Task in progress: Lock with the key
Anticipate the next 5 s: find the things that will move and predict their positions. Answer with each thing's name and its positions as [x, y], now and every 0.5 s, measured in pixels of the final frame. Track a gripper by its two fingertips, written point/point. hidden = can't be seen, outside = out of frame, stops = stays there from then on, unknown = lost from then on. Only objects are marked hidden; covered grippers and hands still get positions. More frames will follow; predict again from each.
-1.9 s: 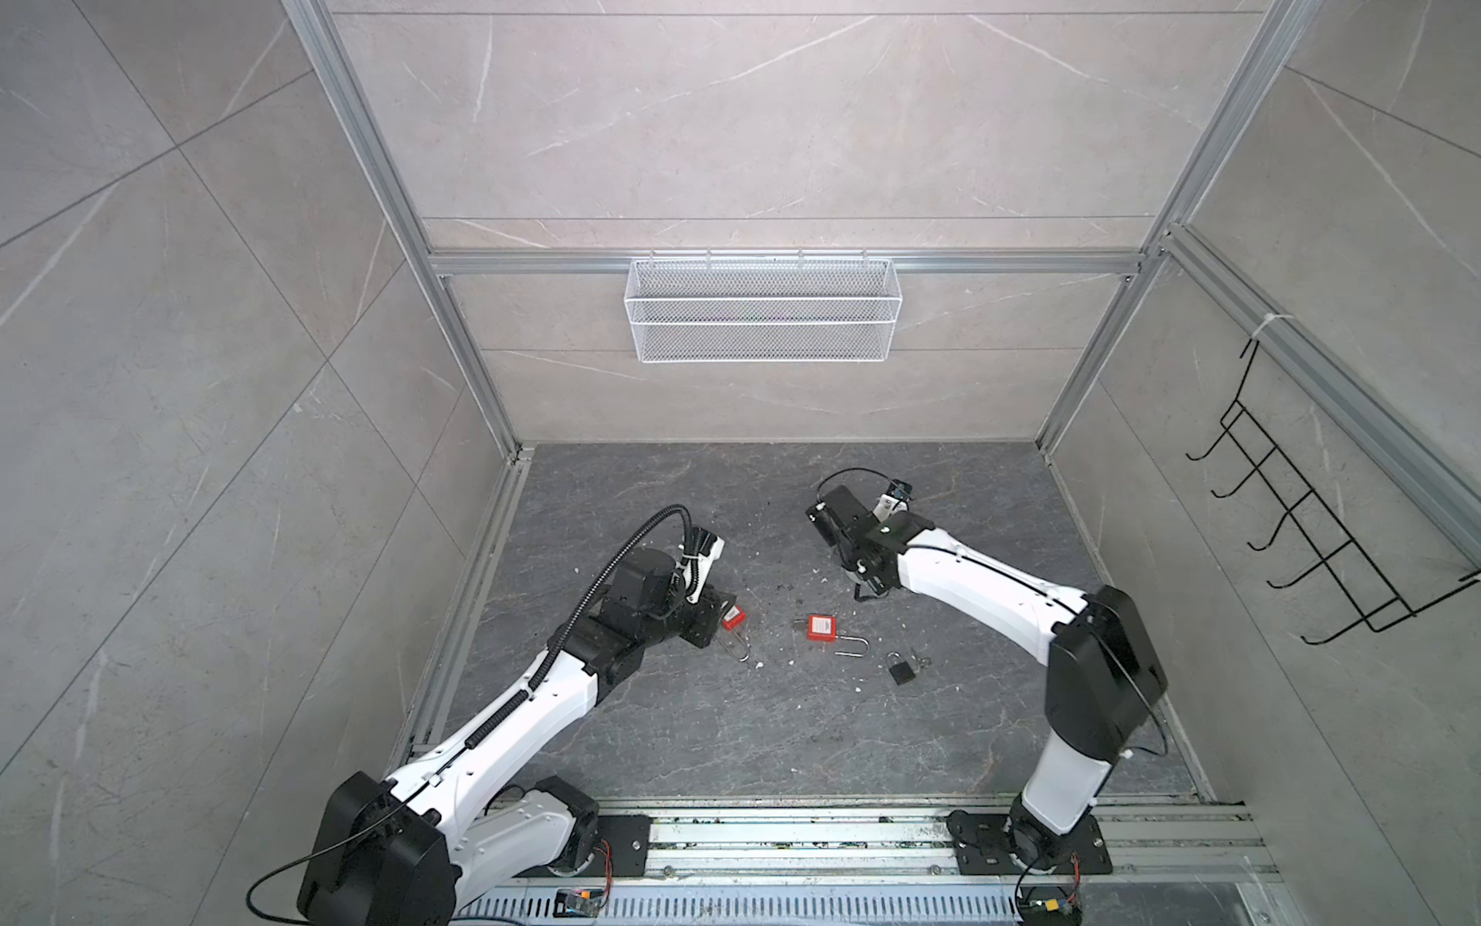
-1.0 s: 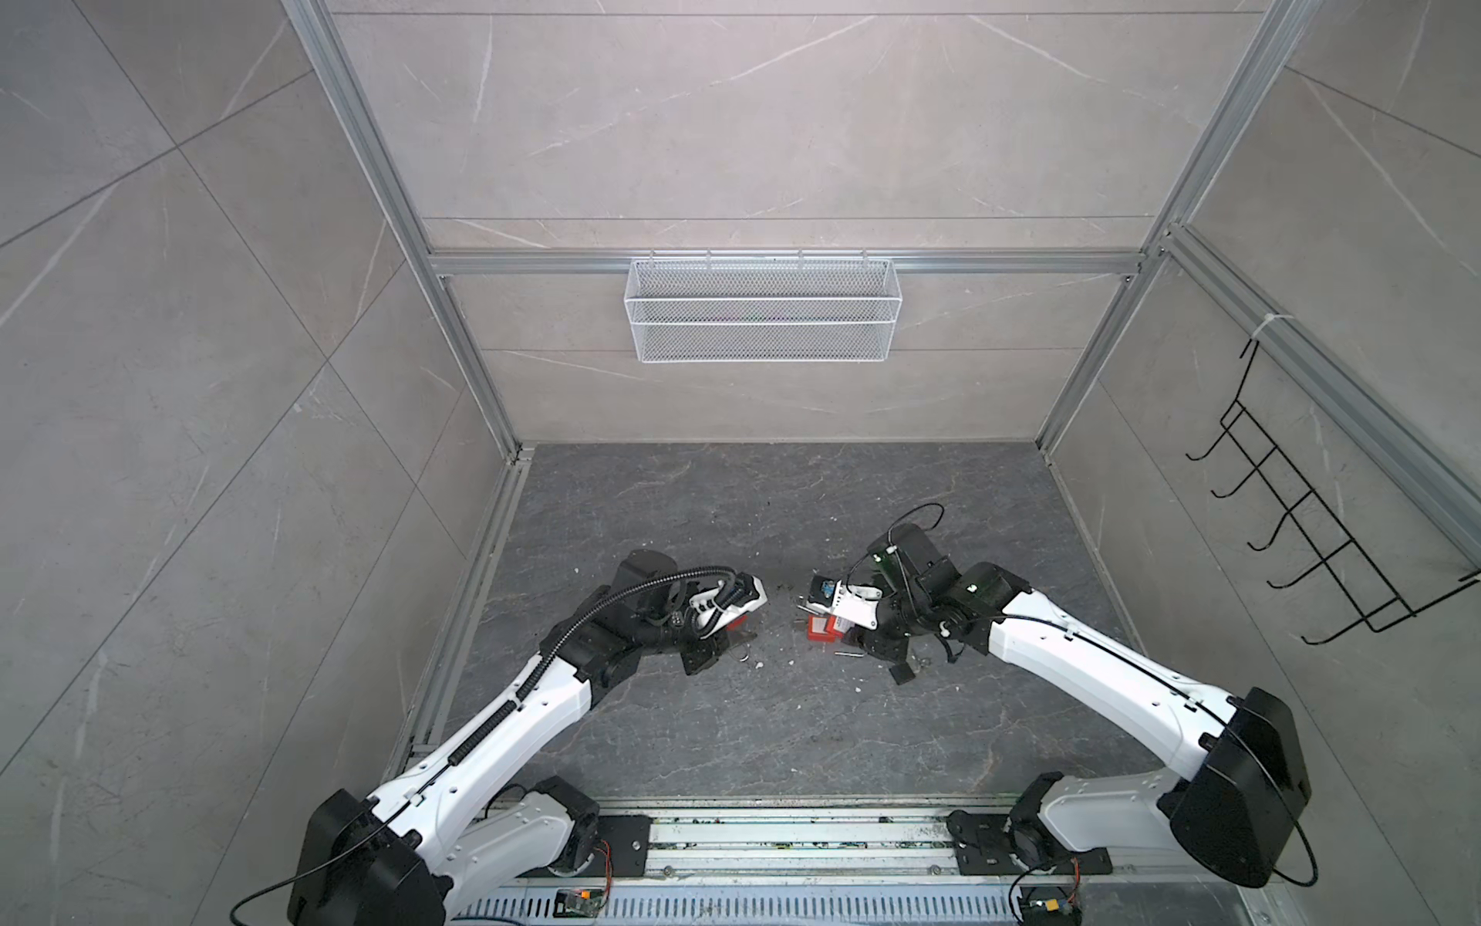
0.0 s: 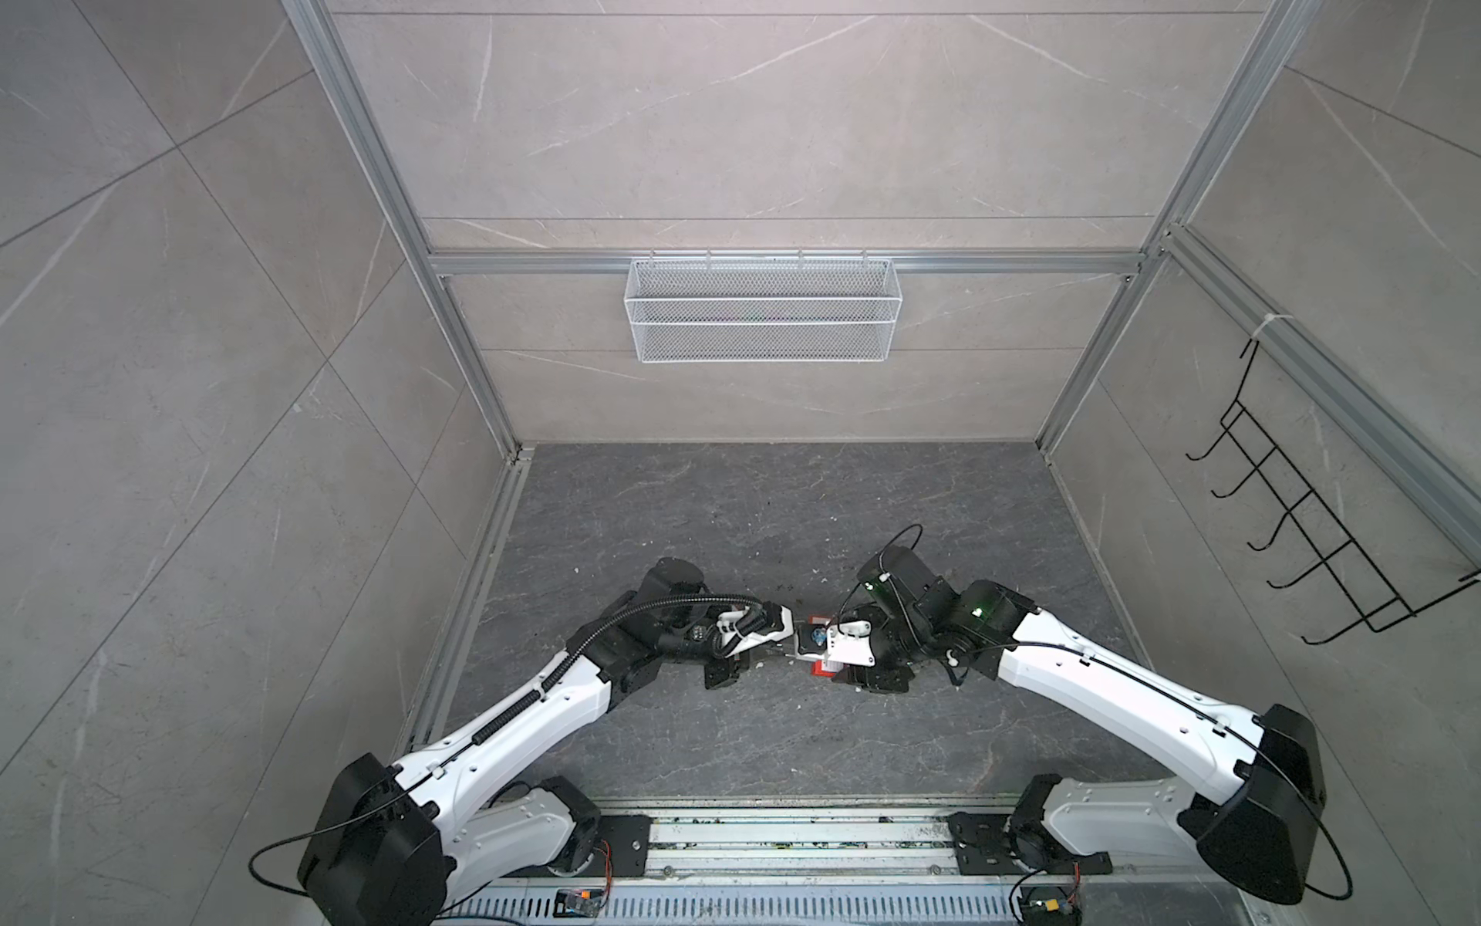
robot's left gripper: [779, 641]/[781, 654] [784, 649]/[784, 651] [790, 648]/[790, 650] [788, 660]/[788, 662] [808, 669]/[808, 671] stops
robot's right gripper: [836, 678]/[833, 650] [836, 680]/[833, 642] [844, 671]/[841, 631] [838, 672]/[836, 657] [841, 681]/[840, 666] [850, 683]/[849, 662] [872, 673]/[872, 626] [879, 677]/[879, 641] [871, 657]/[878, 624] [899, 686]/[899, 652] [876, 675]/[875, 673]

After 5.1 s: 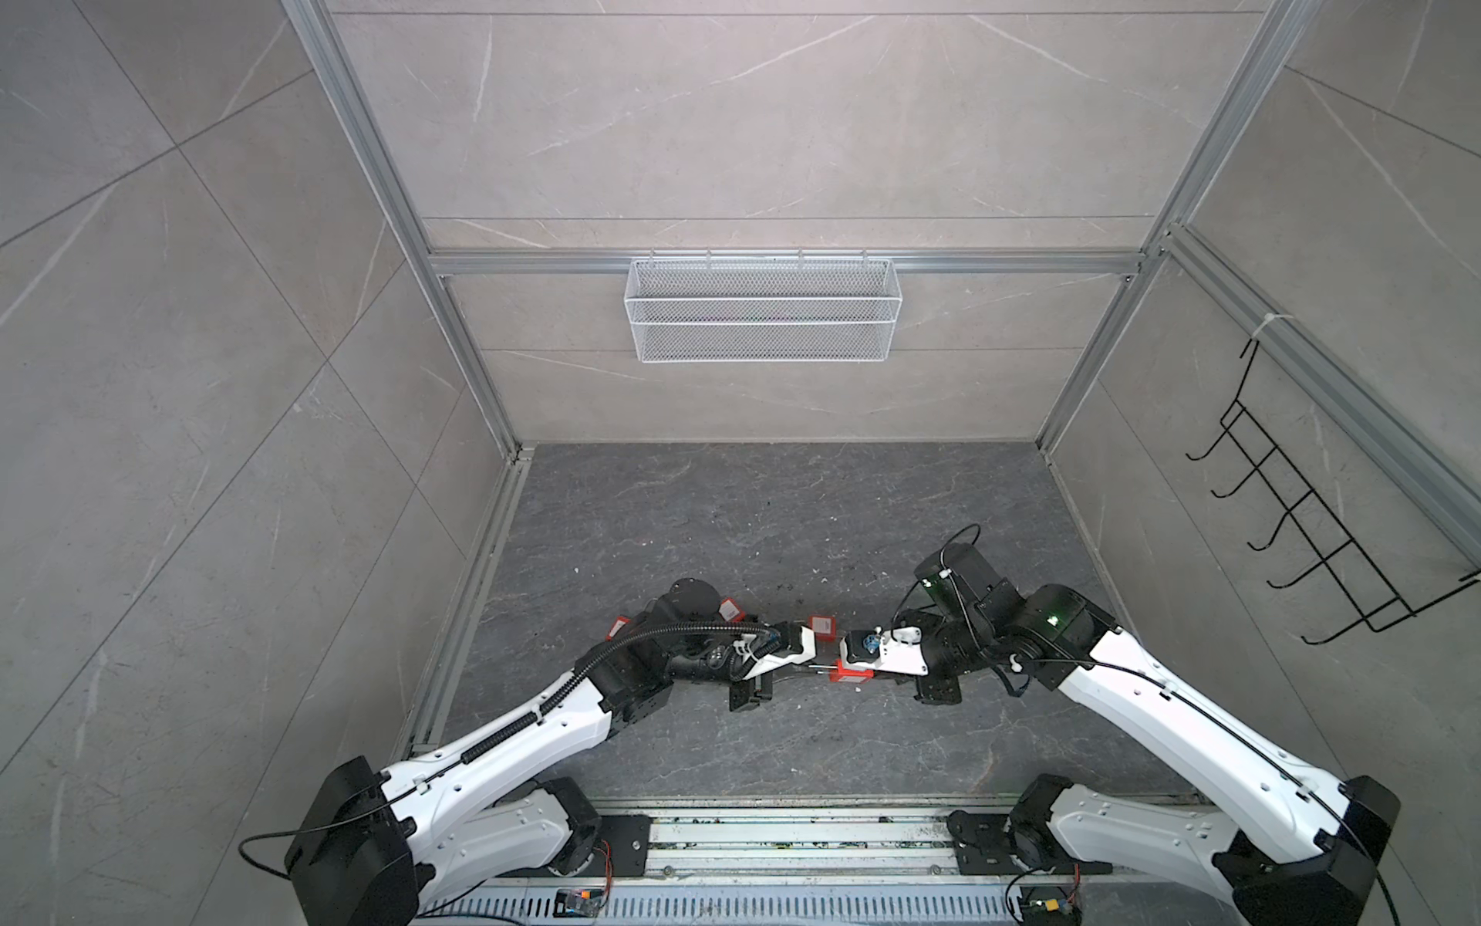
red padlock: [847, 671] [839, 669] [844, 669] [853, 678] [858, 688] stops
robot's left gripper: [814, 668]/[814, 669] [801, 669]/[801, 671] [819, 658]/[819, 660] [838, 665]/[838, 666] [846, 672]/[846, 673] [847, 668]/[847, 674] [842, 630]/[845, 643] [786, 589]/[794, 603] [766, 612]/[774, 626] [764, 610]/[773, 624] [752, 599]/[762, 612]
robot's right gripper: [876, 675]/[876, 673] [916, 671]/[916, 669] [947, 613]/[948, 612] [974, 614]/[975, 613] [967, 604]/[968, 603] [967, 605]/[968, 604] [955, 619]/[956, 619] [880, 678]/[882, 677] [879, 700]/[886, 699] [877, 690]/[891, 686] [831, 621]/[876, 631]

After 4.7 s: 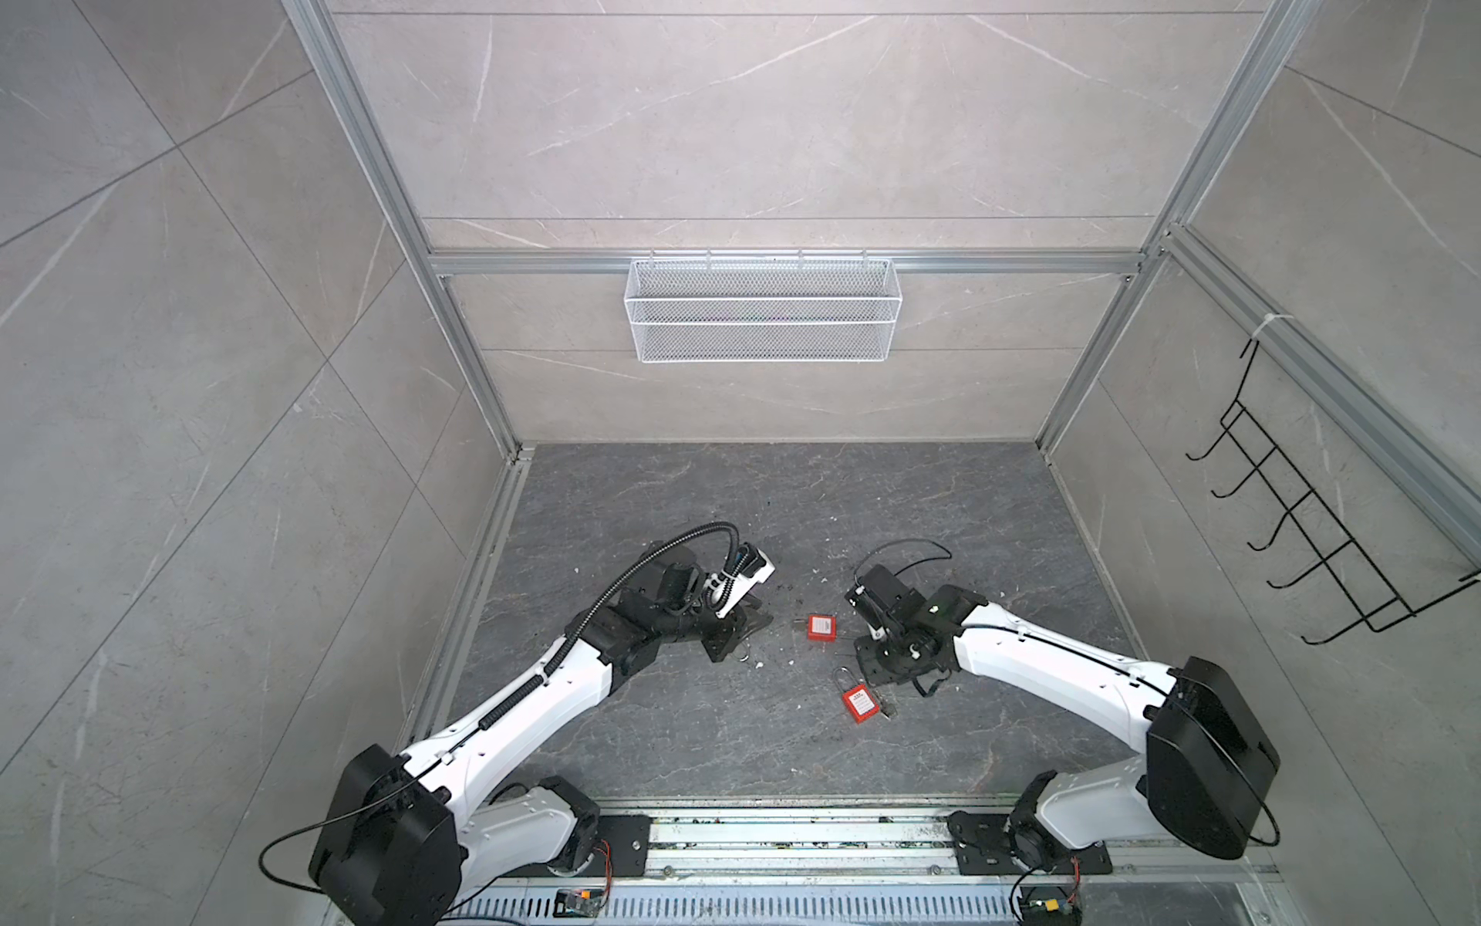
robot's left gripper: [761, 605]/[770, 619] [746, 602]/[757, 615] [735, 608]/[746, 621] [726, 614]/[737, 626] [725, 613]/[736, 626] [724, 613]/[736, 625] [719, 609]/[731, 622] [713, 614]/[725, 627] [713, 615]/[725, 627] [713, 615]/[725, 628] [708, 602]/[724, 618]
robot's right gripper: [865, 669]/[892, 662] [827, 605]/[865, 634] [818, 593]/[832, 635] [815, 609]/[828, 650] [810, 611]/[821, 642] [794, 600]/[808, 618] [782, 619]/[804, 623] [778, 630]/[798, 623] [790, 641]/[814, 623] [786, 636]/[807, 623] [792, 621]/[809, 606]

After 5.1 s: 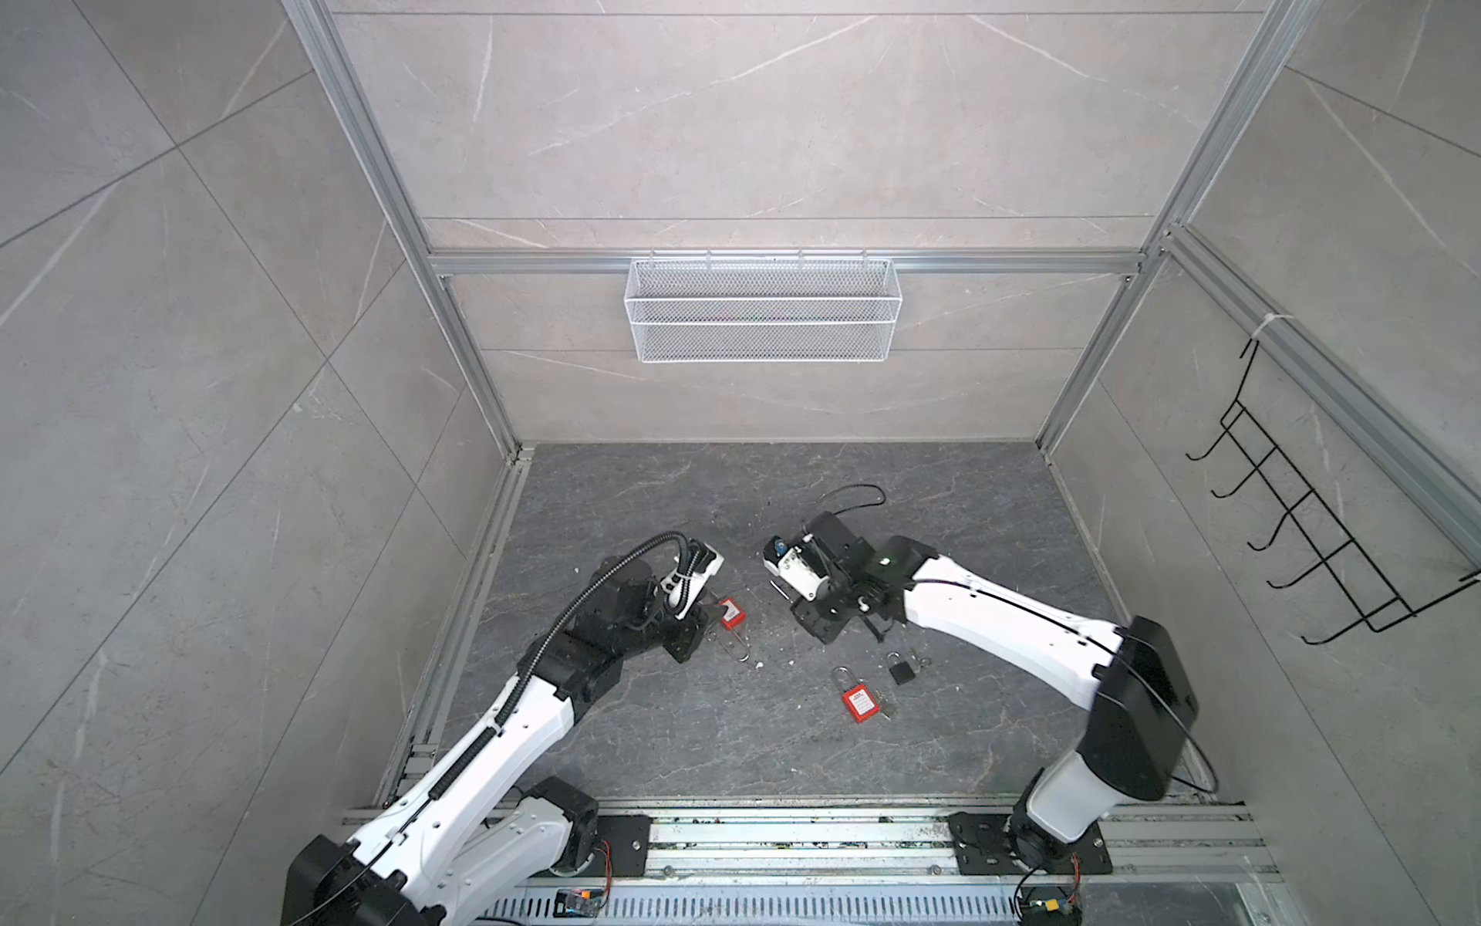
red padlock: hidden [822, 625] [814, 641] [811, 651] [809, 655] [815, 659] [819, 664] [821, 667] [827, 669] stops
robot's left gripper: [707, 593]/[724, 610] [749, 595]/[761, 616] [758, 618]/[764, 645] [764, 620]/[768, 641] [772, 641]/[772, 642] [778, 645]/[778, 646] [783, 656]/[783, 657] [784, 654]/[784, 668] [790, 655]/[789, 675] [798, 666]/[798, 670] [804, 666]/[804, 668]
robot's right gripper: [800, 620]/[815, 601] [824, 635]/[831, 610] [818, 650]/[820, 623] [816, 664]/[816, 635] [818, 671]/[818, 642] [828, 676]/[826, 630] [831, 682]/[828, 658] [834, 680]/[831, 665] [843, 683]/[841, 668] stops

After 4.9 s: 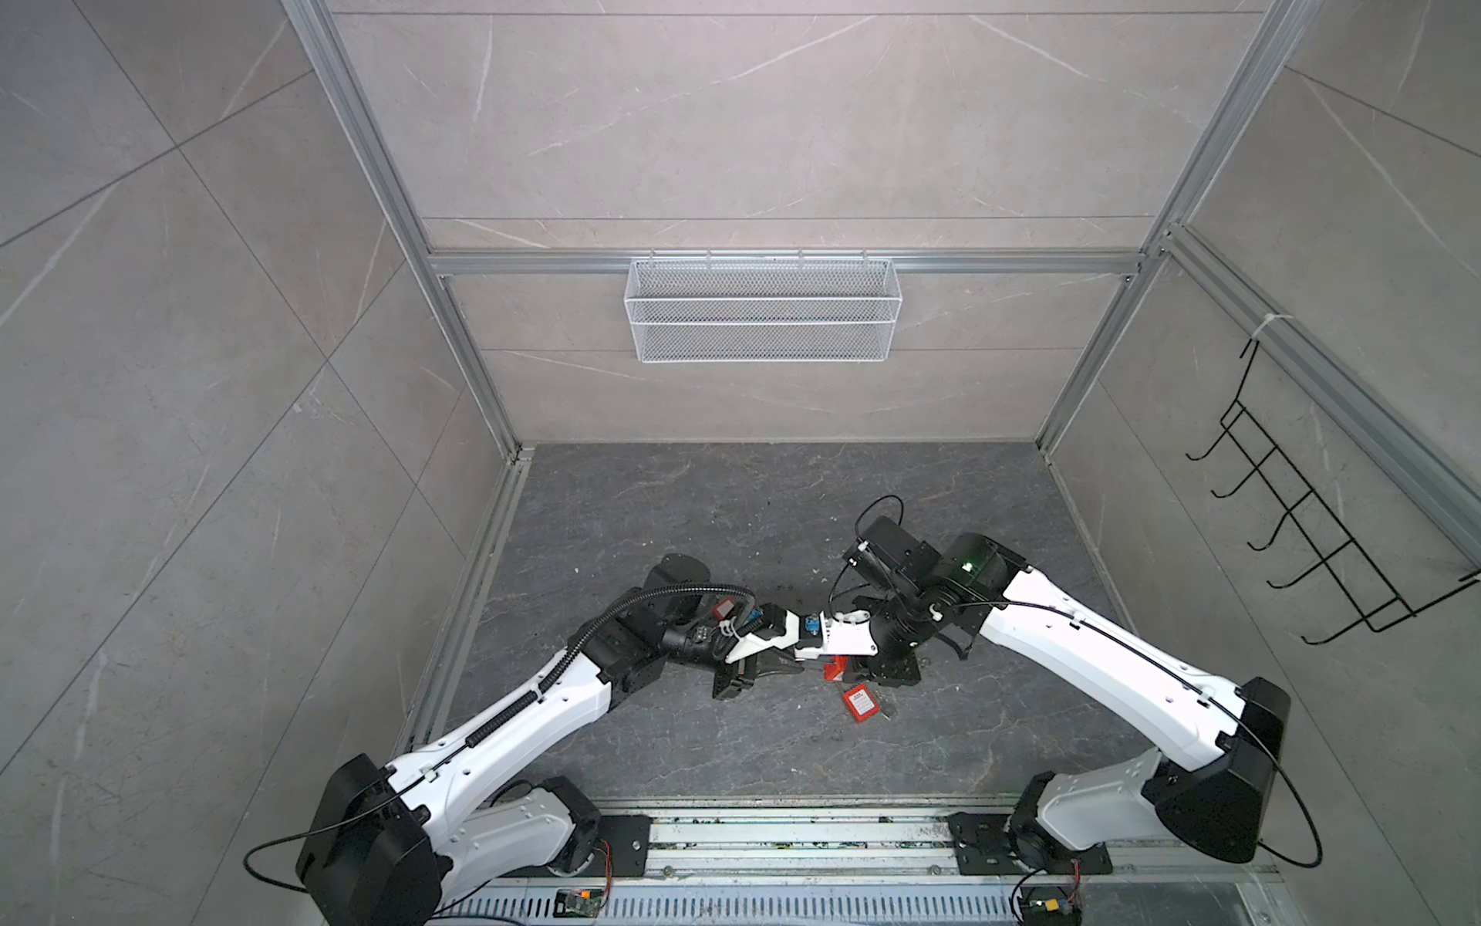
robot's right gripper: [848, 679]/[845, 664] [851, 673]/[849, 658] [853, 677]/[851, 662] [847, 680]/[843, 637] [882, 676]/[882, 638] [862, 679]/[861, 652] [873, 672]/[873, 639] [867, 677]/[865, 661] [868, 676]/[868, 674] [900, 673]/[900, 672] [910, 619]/[911, 618]

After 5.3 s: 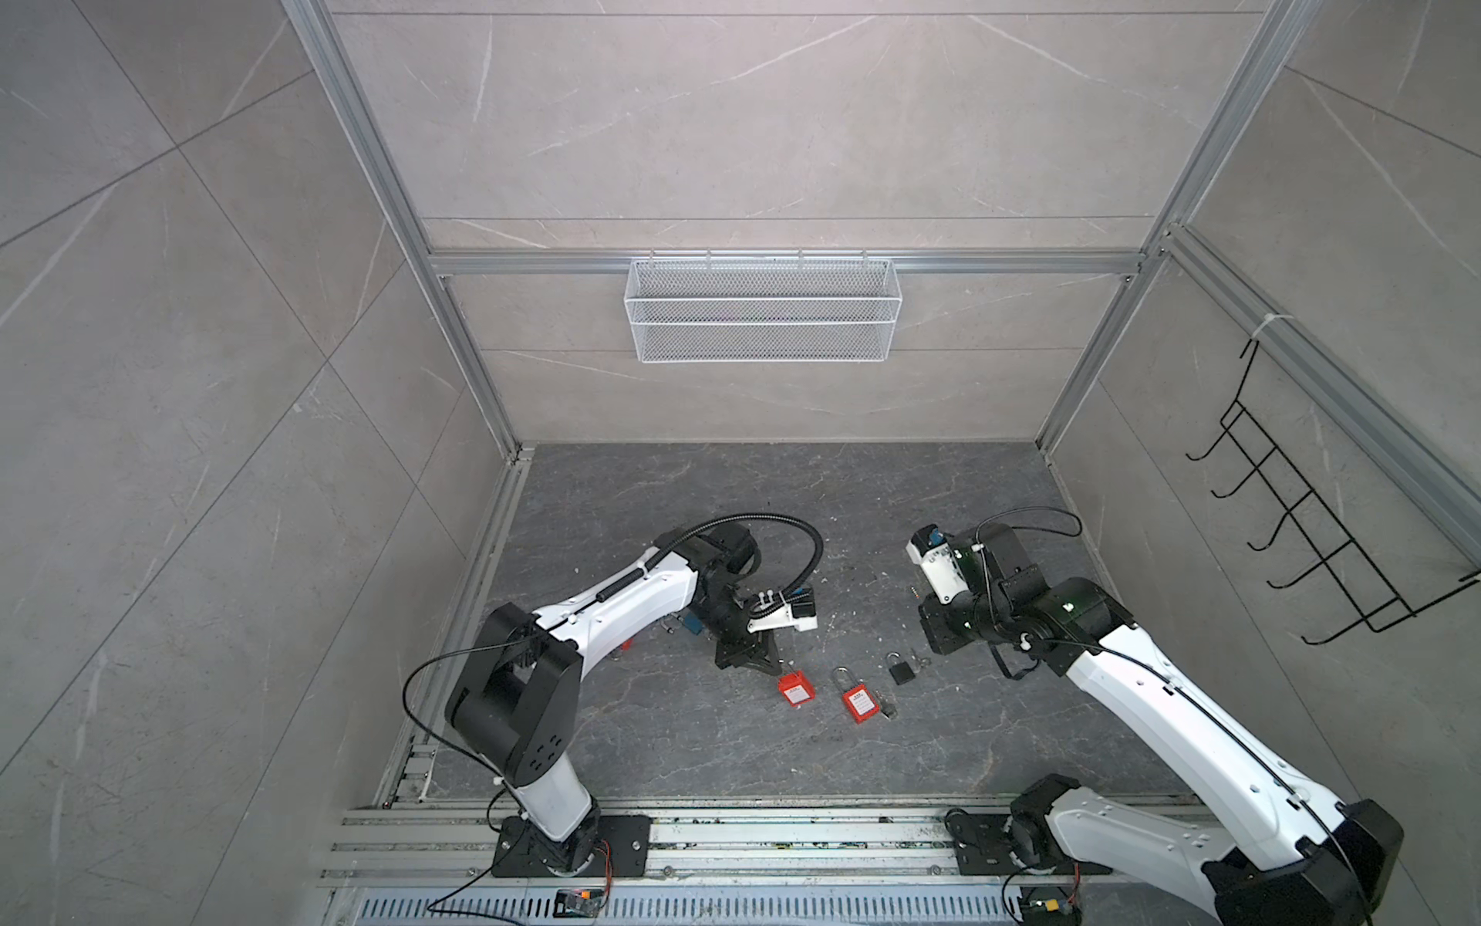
red padlock: [794, 685] [801, 713] [810, 715] stops
robot's left gripper: [778, 672]/[778, 673] [788, 694]/[788, 695] [799, 694]/[799, 695] [802, 686]/[802, 693] [792, 649]/[796, 665] [732, 603]/[743, 619] [718, 605]/[731, 621] [716, 606]/[730, 622] [704, 594]/[724, 612] [659, 575]/[690, 585] [629, 577]/[665, 579]
robot's right gripper: [923, 612]/[924, 611] [936, 639]/[937, 639] [915, 658]/[916, 658] [897, 675]/[898, 675] [869, 710]/[871, 709] [830, 710]/[831, 710] [829, 706]/[830, 705] [821, 704]/[826, 702] [818, 694]/[840, 683] [747, 633]/[778, 612] [706, 624]/[737, 600]

